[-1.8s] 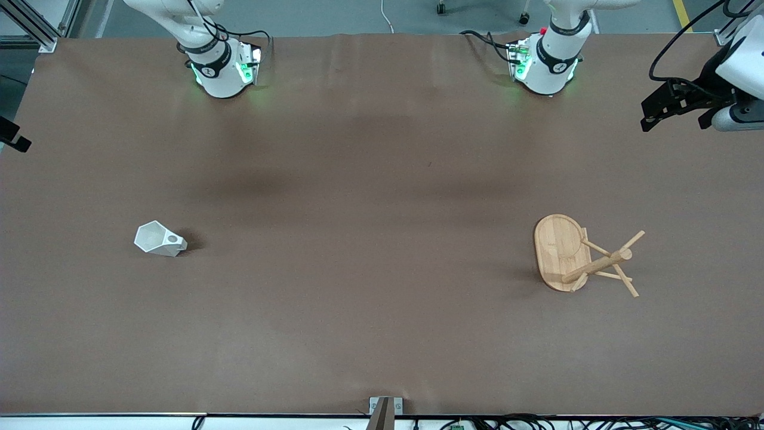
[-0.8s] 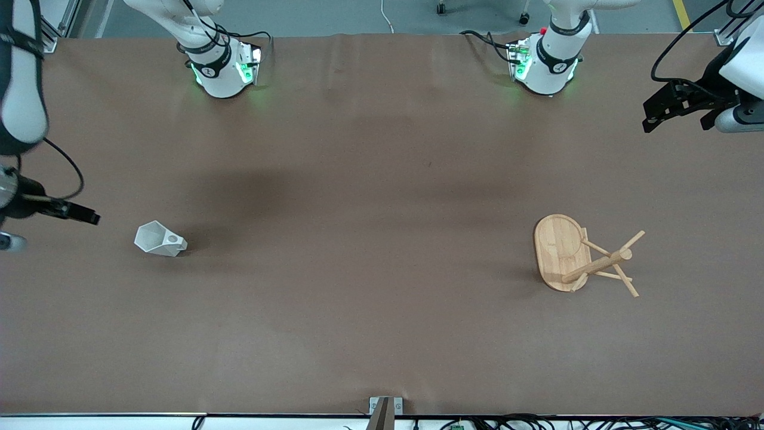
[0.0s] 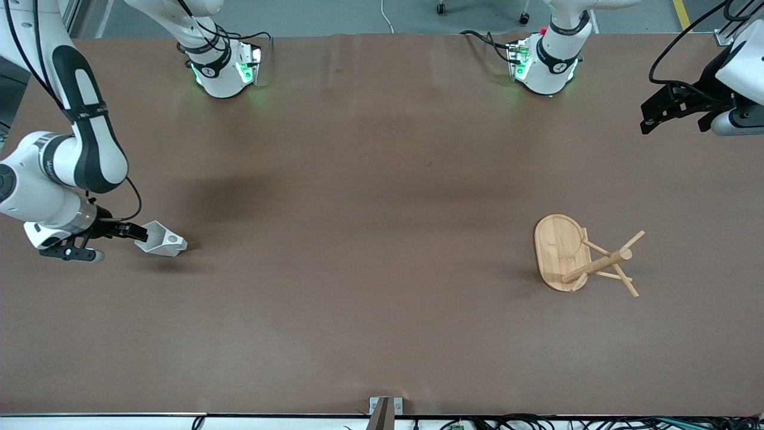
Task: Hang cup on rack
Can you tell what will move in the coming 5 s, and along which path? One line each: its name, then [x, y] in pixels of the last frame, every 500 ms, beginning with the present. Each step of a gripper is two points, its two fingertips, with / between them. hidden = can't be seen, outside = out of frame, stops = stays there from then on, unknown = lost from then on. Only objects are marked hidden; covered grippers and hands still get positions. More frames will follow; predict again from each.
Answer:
white faceted cup: [160, 239] [160, 239] [156, 239] [151, 238] [148, 234] [176, 209] [247, 185] [285, 159] [297, 142] [308, 125] [307, 120]
robot's left gripper: [645, 130]/[698, 127] [644, 131]/[698, 128] [644, 131]/[697, 128] [641, 131]/[694, 129] [636, 132]/[689, 130] [542, 128]/[591, 141] [408, 89]/[447, 118] [361, 90]/[381, 128] [334, 94]/[350, 131] [324, 103]/[338, 140] [318, 102]/[331, 139]
robot's right gripper: [111, 234]/[142, 238] [127, 238]/[153, 241] [137, 236]/[156, 238] [145, 239]/[147, 239] [127, 233]/[128, 233] [164, 207]/[166, 207] [250, 186]/[251, 185] [280, 162]/[280, 161] [301, 147]/[301, 146] [308, 130]/[308, 130] [309, 124]/[309, 123]

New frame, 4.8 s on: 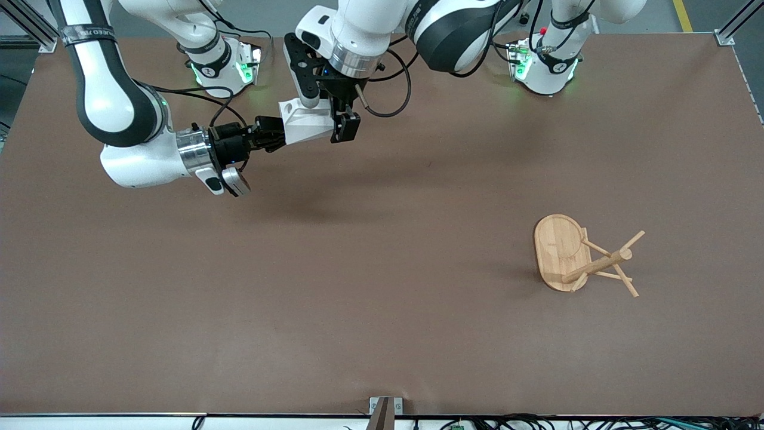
white faceted cup: [307, 121] [307, 119] [307, 120] [309, 123] [320, 138] [363, 161] [432, 183] [498, 208] [528, 223] [539, 228] [550, 233]
robot's left gripper: [321, 103]/[334, 140] [317, 103]/[329, 138] [317, 106]/[326, 135] [319, 110]/[328, 139] [324, 118]/[333, 147] [364, 140]/[386, 165] [423, 156]/[457, 170] [489, 191]/[524, 193] [511, 206]/[542, 208] [525, 209]/[555, 216] [538, 213]/[567, 222]
robot's right gripper: [309, 125]/[309, 124] [310, 124]/[310, 123] [311, 125]/[310, 124] [300, 134]/[298, 121] [216, 155]/[227, 142] [124, 181]/[151, 180] [56, 192]/[97, 197] [2, 141]/[48, 148] outside/[34, 138] outside/[29, 139] outside/[24, 139]

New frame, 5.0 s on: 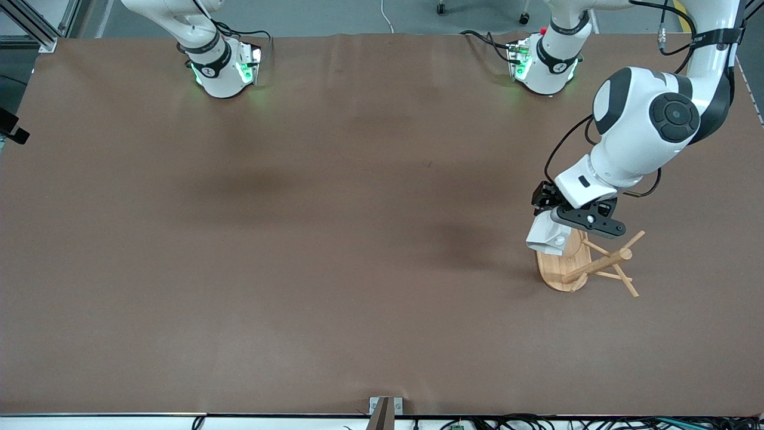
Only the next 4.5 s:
white faceted cup: [550, 233] [560, 238] [569, 243] [573, 246] [580, 252] [584, 260] stops
robot's left gripper: [538, 213]/[567, 222] [545, 219]/[575, 227] [555, 225]/[584, 232] [558, 228]/[588, 234] [564, 232]/[593, 237] [566, 230]/[605, 236] [592, 201]/[635, 205] [638, 172]/[689, 180] [649, 134]/[704, 139] [644, 131]/[699, 133]

